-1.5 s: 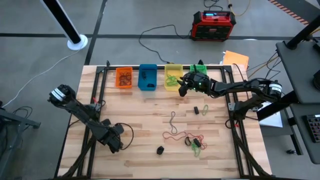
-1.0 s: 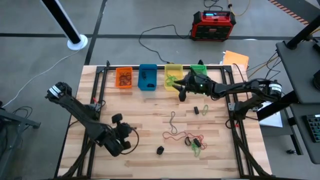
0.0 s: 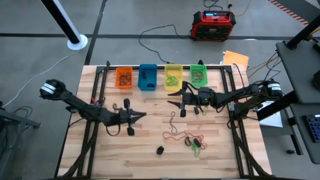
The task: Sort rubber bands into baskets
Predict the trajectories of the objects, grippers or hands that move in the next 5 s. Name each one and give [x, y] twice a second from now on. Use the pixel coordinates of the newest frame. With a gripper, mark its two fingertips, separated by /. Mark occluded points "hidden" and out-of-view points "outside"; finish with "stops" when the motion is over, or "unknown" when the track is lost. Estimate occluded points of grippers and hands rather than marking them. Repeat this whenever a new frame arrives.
black rubber band bundle: [145, 114] [145, 110] [145, 107] [145, 104] [144, 103] [144, 103] [143, 101] [142, 98] [140, 95] [147, 95] [151, 96]
robot's left gripper: [146, 114]/[146, 114] [148, 108]/[148, 108] [149, 107]/[149, 107] [145, 104]/[145, 104] [145, 103]/[145, 103] [145, 103]/[145, 103] [145, 104]/[145, 104] [145, 103]/[145, 103] [140, 94]/[142, 97] [136, 88]/[141, 94] [141, 89]/[143, 92]
robot's right gripper: [167, 100]/[168, 95] [167, 101]/[168, 95] [152, 102]/[153, 97] [148, 103]/[148, 97] [142, 106]/[142, 98] [141, 104]/[141, 100] [141, 101]/[141, 96] [141, 100]/[141, 100] [142, 98]/[142, 98] [144, 86]/[144, 86] [151, 84]/[151, 84]

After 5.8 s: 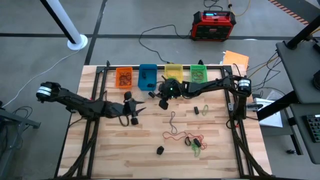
black rubber band bundle: [151, 94] [151, 94] [151, 94] [151, 94] [152, 94] [153, 94] hidden hidden hidden [148, 81] [147, 81]
robot's left gripper: [145, 103]/[146, 107] [139, 114]/[139, 118] [138, 110]/[138, 114] [138, 110]/[139, 115] [138, 111]/[139, 115] [138, 111]/[139, 115] [136, 104]/[138, 108] [136, 102]/[138, 106] [136, 102]/[138, 106] [143, 115]/[144, 119] [151, 121]/[152, 126]
robot's right gripper: [156, 96]/[156, 96] [155, 98]/[155, 98] [154, 98]/[156, 95] [150, 98]/[154, 94] [153, 96]/[153, 96] [153, 91]/[153, 91] [154, 73]/[154, 73] [149, 73]/[150, 73] [150, 74]/[152, 70] [165, 102]/[165, 98] [185, 119]/[185, 116]

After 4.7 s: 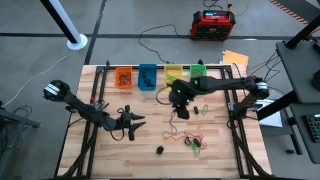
red rubber band: [174, 136] [174, 136] [174, 136] [174, 136] [174, 136] [171, 136] [162, 129] [157, 129] [155, 120] [153, 93] hidden
robot's left gripper: [145, 118]/[146, 123] [153, 123]/[154, 127] [154, 123]/[155, 128] [153, 123]/[154, 128] [153, 122]/[154, 126] [153, 122]/[154, 126] [153, 123]/[154, 127] [150, 123]/[151, 128] [139, 110]/[141, 114] [130, 103]/[132, 108] [130, 99]/[132, 103]
robot's right gripper: [174, 112]/[173, 109] [190, 124]/[190, 119] [183, 133]/[183, 129] [181, 135]/[181, 131] [179, 131]/[179, 131] [167, 131]/[167, 131] [161, 121]/[161, 121] [157, 121]/[157, 121] [155, 111]/[155, 111] [155, 89]/[155, 88] [184, 67]/[184, 67]

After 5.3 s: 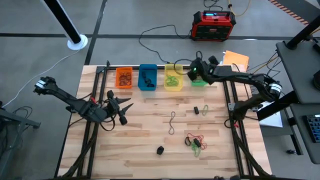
green rubber band: [205, 110] [205, 110] [205, 110] [205, 110] [205, 110] hidden hidden hidden [175, 87] [173, 82] [170, 74]
robot's left gripper: [131, 99]/[133, 103] [132, 100]/[135, 104] [132, 99]/[135, 103] [133, 99]/[135, 103] [134, 99]/[136, 103] [135, 101]/[137, 105] [135, 101]/[137, 105] [135, 100]/[138, 103] [140, 104]/[141, 108] [143, 103]/[144, 108] [142, 89]/[144, 94]
robot's right gripper: [199, 64]/[199, 64] [199, 69]/[200, 69] [196, 71]/[199, 69] [191, 102]/[194, 99] [197, 109]/[201, 106] [202, 111]/[206, 107] [203, 113]/[207, 110] [203, 108]/[203, 108] [182, 90]/[182, 90] [175, 71]/[175, 71] [171, 69]/[173, 68]

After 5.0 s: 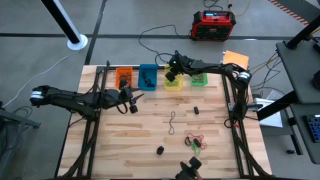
twisted green rubber band: [194, 147] [194, 147] [194, 147] [194, 147] [194, 147] hidden hidden hidden hidden [181, 141] [179, 139]
robot's left gripper: [142, 89]/[144, 94] [142, 91]/[144, 95] [143, 97]/[145, 100] [144, 107]/[145, 111] stops
robot's right gripper: [171, 69]/[173, 68] [172, 76]/[175, 72] [192, 117]/[194, 113] [203, 137]/[205, 133] [197, 139]/[199, 135] [194, 144]/[196, 140] [194, 144]/[197, 141] [194, 142]/[195, 142] [190, 138]/[190, 138] [190, 135]/[192, 132] [191, 130]/[194, 126]

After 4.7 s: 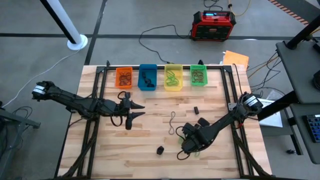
black rubber band bundle: hidden hidden hidden [167, 128] [158, 121] [155, 119] [154, 116] [152, 102] [149, 81] hidden hidden
robot's left gripper: [145, 108]/[145, 112] [146, 109]/[147, 114] [149, 111]/[150, 115] [153, 122]/[153, 127] [155, 118]/[154, 126] [155, 116]/[156, 122] [155, 117]/[155, 117] [149, 103]/[149, 103] [143, 80]/[143, 80] [144, 74]/[145, 74] [142, 72]/[145, 75]
robot's right gripper: [191, 134]/[194, 130] [190, 127]/[193, 123] [191, 128]/[192, 126] [164, 129]/[164, 129] [158, 119]/[158, 119] [156, 117]/[156, 117] [155, 116]/[156, 115] [161, 108]/[163, 103] [164, 106]/[167, 101] [167, 106]/[169, 101] [168, 107]/[171, 102]

